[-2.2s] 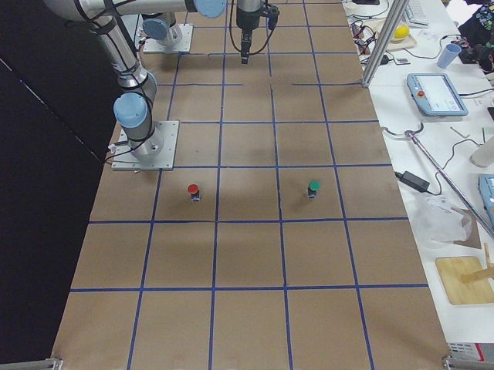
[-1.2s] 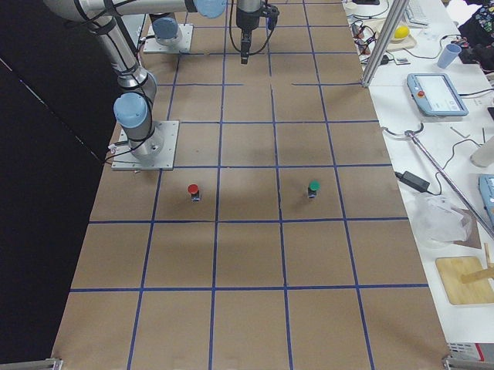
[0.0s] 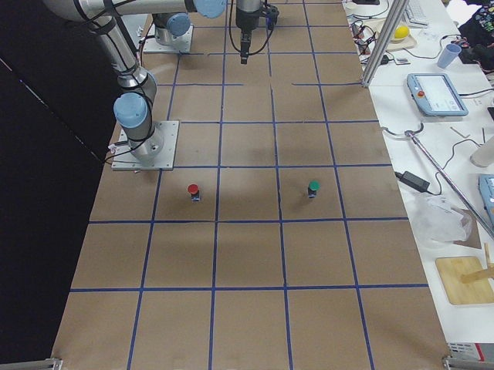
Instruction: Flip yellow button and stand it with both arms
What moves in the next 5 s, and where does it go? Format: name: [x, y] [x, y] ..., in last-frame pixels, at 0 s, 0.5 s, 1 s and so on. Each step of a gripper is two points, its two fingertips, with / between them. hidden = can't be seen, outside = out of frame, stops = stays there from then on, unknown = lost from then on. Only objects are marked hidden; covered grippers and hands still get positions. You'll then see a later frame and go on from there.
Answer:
robot's left gripper: outside/[257, 3] [254, 4]/[256, 11] [256, 8]/[257, 14] [255, 10]/[256, 15] [254, 11]/[254, 16] [254, 11]/[255, 14] [257, 13]/[257, 15] [260, 24]/[259, 23] [259, 26]/[258, 23] stops
robot's right gripper: [246, 48]/[244, 63] [246, 48]/[244, 63] [246, 48]/[244, 63] [246, 48]/[245, 63] [248, 48]/[246, 64] [251, 49]/[247, 65] [252, 48]/[241, 61] [255, 40]/[239, 53] [263, 36]/[243, 47] [265, 38]/[244, 46] [273, 35]/[253, 43]

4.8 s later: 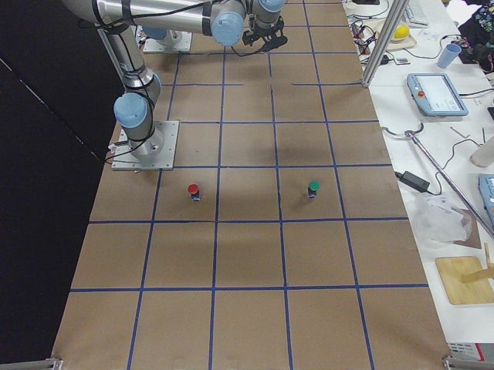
robot's right gripper: [271, 36]/[251, 44] [273, 36]/[252, 44] [271, 33]/[251, 41] [270, 31]/[250, 38] [267, 30]/[249, 37] [267, 33]/[250, 39] [265, 33]/[248, 39] [265, 31]/[247, 37] [263, 30]/[248, 36] stops

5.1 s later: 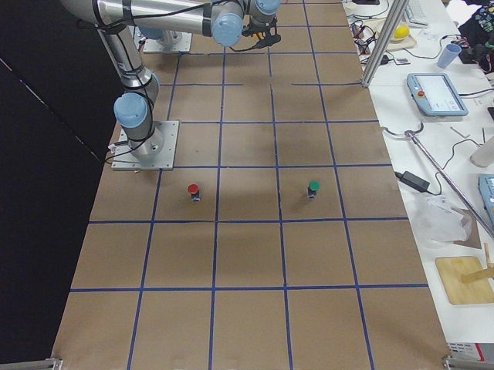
yellow push button: [257, 35] [257, 35] [257, 35] [257, 38] [258, 42] [260, 72] [264, 96] [269, 118] [277, 138] [283, 152] [286, 163]
robot's left gripper: [258, 26]/[257, 21] [258, 26]/[257, 22] [258, 26]/[257, 21] [257, 26]/[257, 13] [263, 20]/[263, 8] [268, 8]/[272, 1] outside outside outside outside outside
robot's right gripper: [260, 32]/[251, 35] [260, 32]/[251, 35] [260, 32]/[251, 35] [259, 32]/[252, 35] [263, 39]/[256, 43] [265, 71]/[259, 77] [266, 89]/[262, 95] [273, 115]/[271, 122] [282, 137]/[281, 144] [288, 152]/[288, 159] [291, 159]/[291, 166]

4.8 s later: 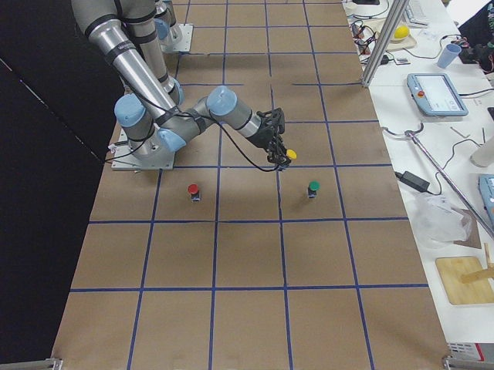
yellow push button: [286, 160] [286, 168] [281, 174] [275, 179] [272, 181] stops
robot's right gripper: [289, 156]/[290, 163] [289, 163]/[290, 170] [280, 169]/[281, 176] [276, 172]/[276, 180] [274, 180]/[273, 188] stops

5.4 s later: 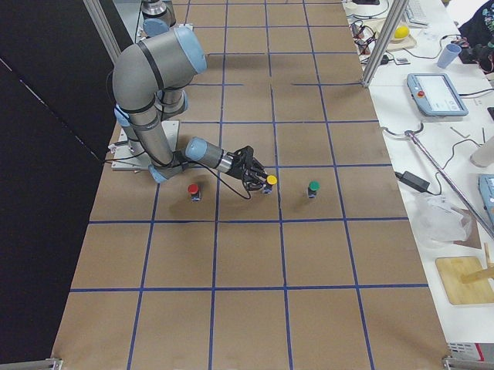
robot's right gripper: [272, 180]/[271, 187] [271, 180]/[269, 190] [269, 180]/[267, 194] [265, 183]/[260, 201] [265, 184]/[259, 202] [268, 181]/[262, 198] [268, 175]/[262, 193] [269, 171]/[263, 190] [269, 162]/[262, 181] [274, 138]/[268, 157] [271, 96]/[268, 113]

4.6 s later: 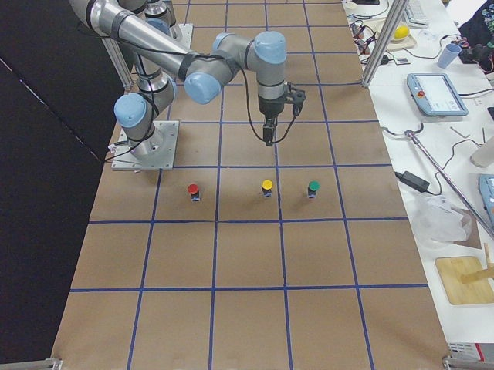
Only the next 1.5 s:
robot's right gripper: [274, 128]/[270, 146] [270, 86]/[268, 103] [261, 62]/[260, 78] [253, 59]/[251, 74]

